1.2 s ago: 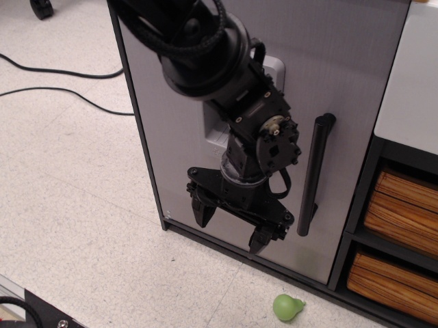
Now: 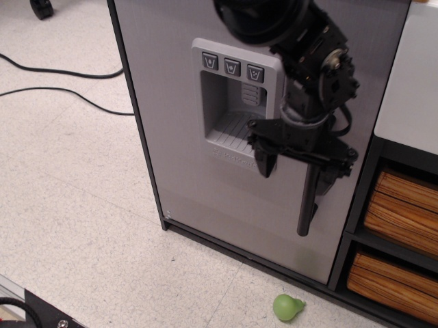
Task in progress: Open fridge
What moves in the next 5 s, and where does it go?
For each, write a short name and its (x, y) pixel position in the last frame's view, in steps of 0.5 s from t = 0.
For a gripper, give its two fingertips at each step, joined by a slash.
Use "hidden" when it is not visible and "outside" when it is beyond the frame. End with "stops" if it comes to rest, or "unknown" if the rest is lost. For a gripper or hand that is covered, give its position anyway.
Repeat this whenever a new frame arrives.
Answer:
gray fridge door: (256, 123) (256, 123) (256, 123) (254, 127) (250, 134) (239, 143) (227, 152) stops
black robot gripper: (266, 177)/(320, 195) (282, 153)/(335, 171) (297, 138)/(344, 155) (299, 143)/(331, 157) (289, 155)/(308, 166) (243, 187)/(276, 208) (196, 218)/(244, 251) (245, 258)/(291, 298) (311, 257)/(359, 298) (332, 239)/(383, 276) (316, 204)/(369, 236)

